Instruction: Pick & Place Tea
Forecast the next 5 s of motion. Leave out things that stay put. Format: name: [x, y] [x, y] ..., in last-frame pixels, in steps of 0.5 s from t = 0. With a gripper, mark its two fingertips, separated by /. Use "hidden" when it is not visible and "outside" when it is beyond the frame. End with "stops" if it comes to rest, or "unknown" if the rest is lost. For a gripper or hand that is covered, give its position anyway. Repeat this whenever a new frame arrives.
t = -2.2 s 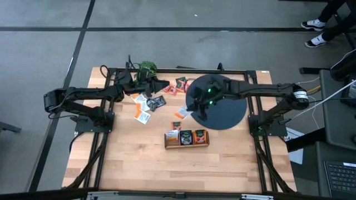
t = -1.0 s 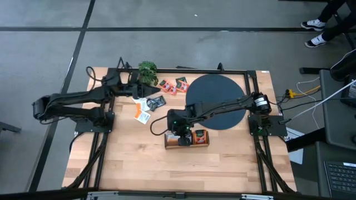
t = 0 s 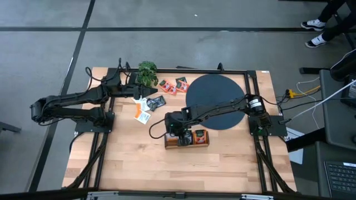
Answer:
white and orange tea bag: [142, 116] [142, 116] [142, 116] [142, 116] [142, 116] [142, 116] [151, 115] [159, 114] [166, 113] stops
robot's left gripper: [158, 90]/[158, 91] [158, 91]/[158, 91] [156, 103]/[157, 105] [155, 113]/[156, 115] [145, 114]/[147, 117] [137, 112]/[140, 116] [143, 115]/[145, 117] [158, 116]/[159, 117] [162, 115]/[162, 115] stops
robot's right gripper: [175, 135]/[175, 135] [174, 136]/[174, 133] [179, 132]/[179, 128] [180, 128]/[180, 125] [179, 116]/[179, 112] [176, 111]/[177, 107] [180, 112]/[181, 109] [180, 106]/[181, 104] [180, 112]/[182, 110] [179, 113]/[179, 109] [176, 117]/[175, 113]

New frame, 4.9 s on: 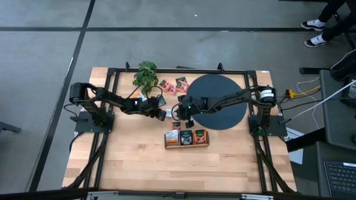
white and orange tea bag: [166, 113] [167, 113] [167, 113] [167, 113] [167, 112] [169, 109] [169, 109] [170, 107] [168, 105] [166, 104] [163, 102]
robot's left gripper: [162, 115]/[162, 116] [162, 116]/[163, 116] [164, 115]/[165, 115] [165, 115]/[166, 115] [166, 116]/[167, 116] [165, 110]/[165, 110] [163, 102]/[163, 102] [164, 100]/[165, 104] [165, 103]/[166, 108] [166, 104]/[166, 106] [165, 107]/[165, 107]
robot's right gripper: [176, 116]/[175, 112] [174, 114]/[173, 110] [174, 115]/[173, 112] [174, 113]/[173, 112] [173, 111]/[173, 110] [173, 109]/[173, 109] [172, 106]/[172, 106] [174, 105]/[174, 105] [173, 104]/[173, 104] [171, 101]/[171, 101] [173, 102]/[173, 101]

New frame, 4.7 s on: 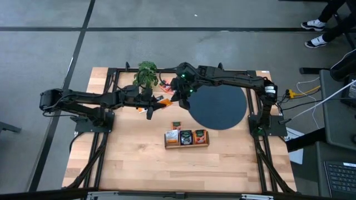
white and orange tea bag: [166, 103] [161, 101] [157, 93] [153, 85] [154, 85] [156, 85] [157, 86] [161, 92] [171, 112] [175, 124] [175, 134]
robot's left gripper: [166, 105]/[166, 106] [162, 106]/[163, 106] [152, 89]/[152, 89] [152, 81]/[152, 81] [153, 84]/[153, 84] [154, 82]/[154, 83] [154, 83]/[155, 85] [145, 84]/[148, 87] [155, 95]/[156, 98] [156, 104]/[157, 106] [151, 109]/[152, 111]
robot's right gripper: [171, 101]/[171, 101] [175, 106]/[176, 104] [164, 99]/[165, 98] [161, 90]/[163, 91] [160, 84]/[161, 84] [160, 83]/[160, 83] [161, 84]/[161, 84] [165, 90]/[165, 90] [174, 112]/[174, 112] [178, 123]/[178, 123] [178, 132]/[178, 132]

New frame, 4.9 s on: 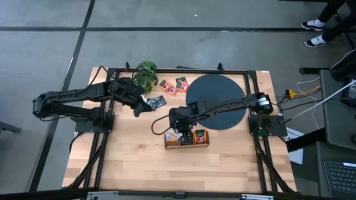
robot's left gripper: [151, 109]/[152, 111] [150, 111]/[151, 112] [150, 111]/[151, 112] [150, 111]/[151, 112] [151, 110]/[151, 112] [150, 109]/[151, 111] [153, 112]/[154, 115] [158, 117]/[158, 119] stops
robot's right gripper: [178, 131]/[178, 131] [178, 133]/[178, 133] [177, 134]/[177, 134] [176, 136]/[176, 134] [176, 135]/[176, 133] [176, 128]/[176, 126] [184, 137]/[185, 135] [181, 143]/[181, 143] [181, 138]/[181, 138] [176, 135]/[176, 134] [178, 132]/[178, 132]

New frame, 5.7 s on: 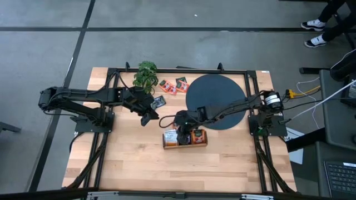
robot's left gripper: [158, 116]/[159, 118] [159, 110]/[160, 112] [164, 107]/[165, 109] [166, 98]/[168, 99] [168, 94]/[168, 95] [168, 94]/[168, 94] stops
robot's right gripper: [177, 132]/[177, 131] [180, 106]/[180, 106] [184, 88]/[187, 86] [181, 93]/[187, 86] [184, 89]/[190, 84] [181, 92]/[186, 87] [184, 91]/[184, 90] [186, 87]/[186, 87] [183, 86]/[183, 86] [183, 89]/[183, 89] [184, 86]/[184, 86]

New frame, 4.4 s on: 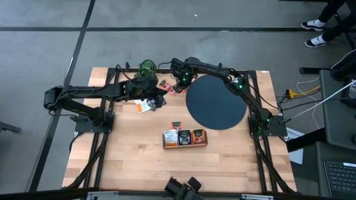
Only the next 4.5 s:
robot's left gripper: [167, 92]/[167, 92] [167, 92]/[167, 92] [167, 92]/[167, 92] [167, 92]/[167, 92] [168, 94]/[168, 94] [171, 94]/[171, 94] [172, 92]/[172, 92] [169, 95]/[169, 95] [161, 104]/[161, 104] [153, 106]/[153, 106]
robot's right gripper: [183, 89]/[184, 89] [184, 86]/[184, 86] [185, 87]/[185, 87] [184, 89]/[184, 89] [183, 80]/[183, 80] [183, 80]/[183, 80] [188, 95]/[188, 95] [191, 101]/[191, 101] [187, 104]/[187, 103] [183, 104]/[183, 104]

